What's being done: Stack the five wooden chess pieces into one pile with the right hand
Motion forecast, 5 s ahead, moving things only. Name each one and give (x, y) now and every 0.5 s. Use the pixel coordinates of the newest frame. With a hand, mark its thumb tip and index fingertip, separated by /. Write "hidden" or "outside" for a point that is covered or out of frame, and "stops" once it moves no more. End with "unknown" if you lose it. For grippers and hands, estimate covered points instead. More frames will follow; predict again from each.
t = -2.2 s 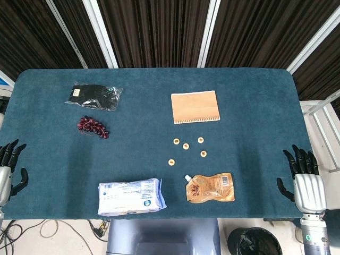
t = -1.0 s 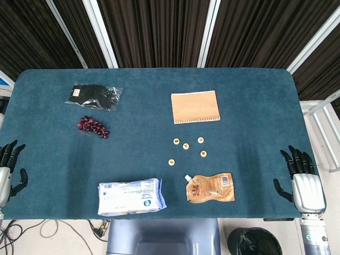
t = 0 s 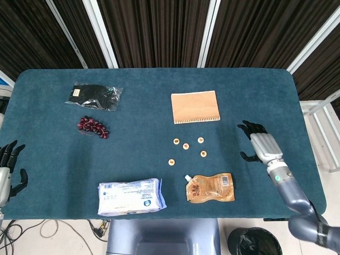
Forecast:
round wooden chess piece: (176, 141) (176, 141) (176, 141) (176, 141) (176, 141) (176, 142) (176, 142) (176, 142) (176, 142) (182, 141) (186, 146)
right robot hand: (241, 152)/(238, 126) (220, 147)/(215, 125) (195, 145)/(189, 126) (180, 146)/(175, 131) (179, 147)/(176, 137) (178, 146)/(176, 138) (178, 146)/(176, 138) (177, 146)/(176, 139) (177, 146)/(176, 139) (183, 146)/(181, 138) (188, 150)/(186, 142)

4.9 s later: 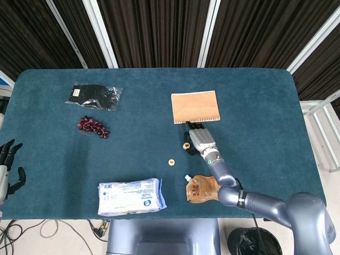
right robot hand: (188, 150)/(186, 142) (186, 150)/(184, 143) (186, 150)/(184, 142) (188, 150)/(185, 142) (187, 149)/(186, 142) (187, 150)/(185, 142) (187, 150)/(185, 142) (185, 154)/(181, 143) (181, 160)/(175, 147) (175, 163)/(167, 150) (174, 165)/(168, 154)

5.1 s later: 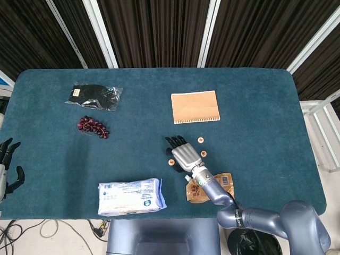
round wooden chess piece: (172, 162) (172, 162) (172, 162) (172, 164) (173, 162) (177, 155) (183, 147) (186, 145) stops
right robot hand: (174, 166)/(168, 155) (174, 166)/(170, 158) (174, 166)/(171, 159) (174, 167)/(171, 160) (175, 166)/(172, 159) (179, 159)/(176, 151) (186, 151)/(183, 143) (189, 149)/(186, 141) stops

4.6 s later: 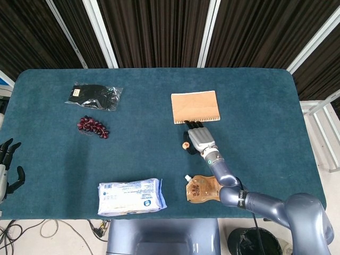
right robot hand: (188, 149)/(185, 141) (188, 149)/(185, 141) (188, 149)/(185, 141) (189, 149)/(186, 140) (191, 149)/(188, 140) (192, 148)/(189, 141) (192, 149)/(190, 141) (191, 149)/(188, 141) (192, 148)/(190, 140) (191, 151)/(184, 131) (186, 152)/(179, 129)

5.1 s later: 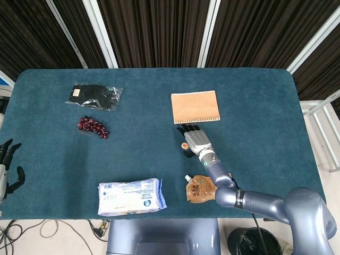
right robot hand: (184, 152)/(177, 129) (183, 150)/(177, 126) (183, 149)/(177, 126) (185, 148)/(179, 125) (192, 147)/(186, 124) (201, 148)/(196, 127) (206, 148)/(202, 132) (203, 148)/(200, 133) (202, 147)/(200, 136) (202, 147)/(200, 138) (202, 147)/(200, 139)

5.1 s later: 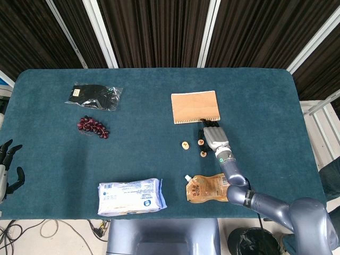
round wooden chess piece: (201, 142) (201, 139) (191, 142) (185, 144) stops
right robot hand: (202, 147)/(200, 139) (202, 144)/(201, 136) (192, 147)/(190, 139) (186, 148)/(184, 140) stops

